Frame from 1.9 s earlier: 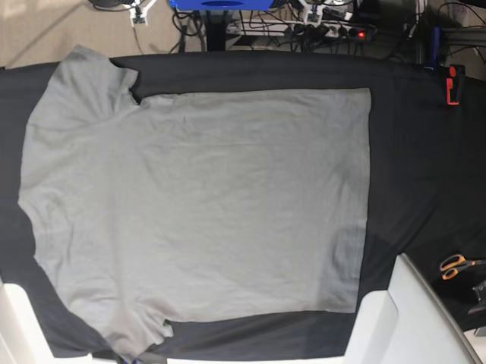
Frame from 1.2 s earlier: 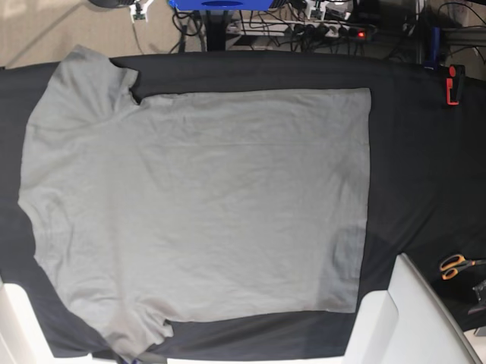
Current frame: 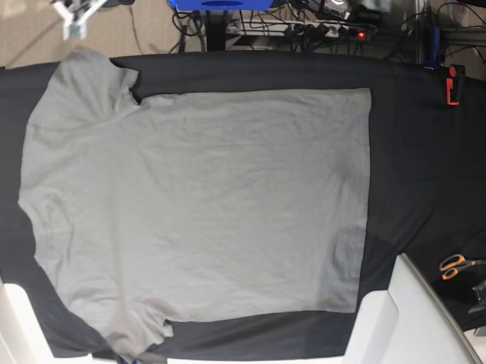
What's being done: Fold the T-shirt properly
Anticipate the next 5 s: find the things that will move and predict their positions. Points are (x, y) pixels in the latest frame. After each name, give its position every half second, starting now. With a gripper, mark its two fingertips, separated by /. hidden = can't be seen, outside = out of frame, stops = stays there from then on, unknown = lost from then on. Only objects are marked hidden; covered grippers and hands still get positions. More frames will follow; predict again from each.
grey T-shirt: (190, 202) (190, 202) (190, 202) (190, 202) (190, 202) (190, 202) (190, 202) (190, 202) (188, 202) (188, 213) (189, 222)
robot's left gripper: (349, 1)/(348, 1) (417, 74)/(415, 74) (445, 81)/(443, 82) (439, 87)/(437, 88) (423, 86)/(408, 92) (389, 83)/(375, 91) (370, 98)/(357, 107) (348, 98)/(347, 99) (349, 109)/(348, 109) (356, 128)/(355, 129) (353, 165)/(352, 165)
robot's right gripper: (96, 8)/(95, 8) (89, 114)/(57, 117) (41, 108)/(22, 93) (64, 112)/(48, 101) (67, 100)/(67, 99) (67, 98)/(67, 98) (67, 98)/(67, 98) (67, 98)/(67, 98) (65, 114)/(64, 114) (54, 139)/(54, 139) (64, 174)/(64, 174)

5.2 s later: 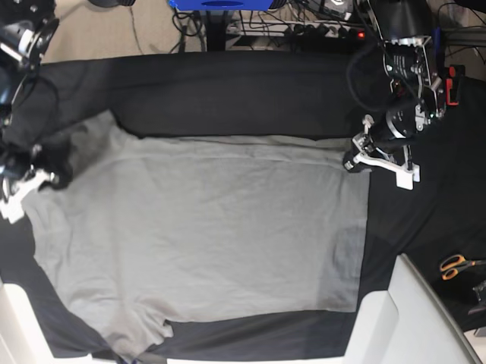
grey T-shirt: (190, 226) (191, 234) (191, 242) (191, 244) stops
robot's left gripper: (350, 169)/(349, 170) (348, 189)/(347, 189) (347, 209)/(346, 209) (342, 217)/(341, 217) (349, 221)/(348, 221) (337, 219)/(336, 220) (397, 231)/(376, 252) (388, 157)/(363, 169) (370, 140)/(346, 152) (368, 143)/(344, 155) (368, 163)/(349, 182)
robot's right gripper: (63, 188)/(63, 188) (58, 211)/(58, 211) (53, 228)/(53, 228) (70, 243)/(70, 242) (74, 241)/(74, 240) (66, 245)/(65, 245) (25, 248)/(15, 227) (36, 192)/(34, 167) (29, 205)/(28, 181) (37, 189)/(37, 188) (40, 186)/(40, 186)

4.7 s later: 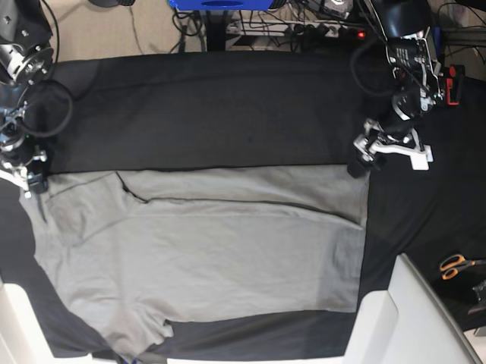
grey T-shirt: (191, 246) (191, 246) (193, 243) (193, 226) (194, 192) (196, 166) (197, 159) (205, 154) (213, 151) stops
robot's left gripper: (372, 150)/(355, 169) (361, 173)/(343, 193) (346, 179)/(345, 179) (352, 160)/(352, 160) (363, 126)/(363, 126) (363, 89)/(362, 89) (363, 84)/(362, 84) (397, 73)/(389, 78) (424, 85)/(394, 103) (480, 139)/(444, 153) (475, 127)/(440, 143)
robot's right gripper: (40, 188)/(40, 187) (40, 186)/(40, 185) (38, 187)/(38, 186) (36, 168)/(36, 167) (25, 129)/(25, 129) (24, 108)/(24, 107) (24, 94)/(24, 94) (26, 102)/(19, 86) (1, 131)/outside (35, 228)/(17, 214) (77, 226)/(54, 218)

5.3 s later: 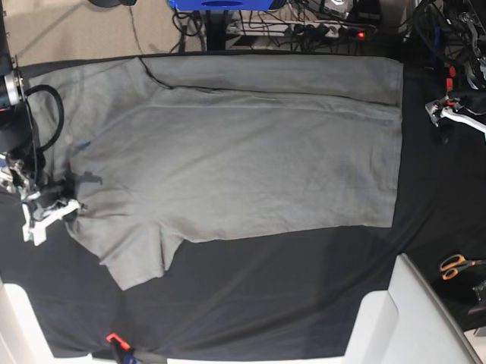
robot's left gripper: (474, 126)/(439, 142) (460, 131)/(422, 144) (460, 131)/(423, 144) (460, 131)/(423, 144) (462, 139)/(425, 152) (462, 135)/(425, 147) (462, 137)/(425, 149) (448, 164)/(415, 180) (413, 177)/(380, 191) (401, 180)/(377, 191) (392, 182)/(391, 183)
robot's right gripper: (72, 222)/(69, 220) (79, 219)/(79, 218) (75, 209)/(74, 208) (75, 171)/(72, 171) (75, 246)/(52, 236) (92, 243)/(69, 231) (113, 242)/(94, 235) (107, 234)/(107, 234) stops

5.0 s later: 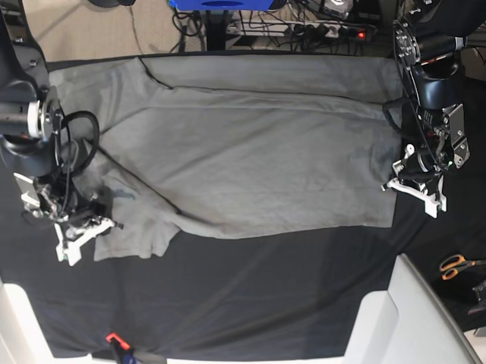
grey T-shirt: (218, 146) (217, 145) (216, 143) (215, 142) (215, 142) (215, 142) (215, 142) (216, 146) (217, 150) (217, 156) (215, 154)
robot's left gripper: (392, 182)/(391, 183) (393, 180)/(392, 181) (401, 158)/(400, 158) (431, 169)/(401, 180) (412, 194)/(382, 208) (395, 205)/(383, 211) (387, 204)/(386, 205) (398, 226)/(397, 226) (407, 242)/(406, 242) (408, 252)/(406, 252) (405, 240)/(404, 240)
robot's right gripper: (106, 234)/(106, 234) (107, 232)/(106, 232) (107, 232)/(106, 232) (108, 232)/(107, 232) (108, 232)/(107, 232) (106, 232)/(106, 232) (106, 232)/(106, 232) (105, 250)/(105, 250) (102, 258)/(101, 258) (107, 285)/(106, 285) (113, 280)/(112, 280)

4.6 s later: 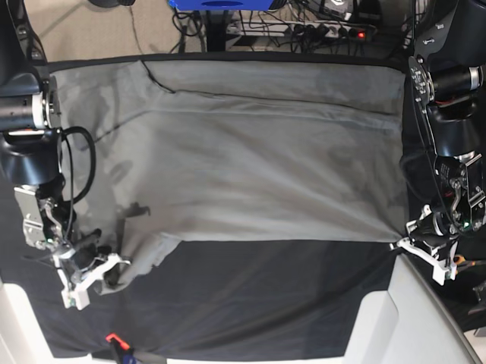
grey T-shirt: (217, 157) (215, 153) (212, 149) (211, 143) (211, 135) (211, 127) (211, 125) (211, 122) stops
robot's left gripper: (407, 251)/(406, 251) (405, 240)/(404, 241) (402, 214)/(401, 214) (397, 177)/(396, 177) (403, 168)/(402, 168) (406, 166)/(404, 166) (404, 160)/(403, 160) (403, 158)/(402, 157) (403, 150)/(401, 150) (402, 145)/(401, 145) (402, 145)/(401, 145)
robot's right gripper: (112, 286)/(112, 286) (114, 270)/(113, 270) (116, 252)/(115, 252) (100, 223)/(100, 223) (98, 193)/(98, 193) (86, 193)/(86, 193) (81, 181)/(81, 181) (77, 174)/(77, 174) (71, 161)/(70, 161) (81, 149)/(80, 149) (83, 147)/(83, 146)

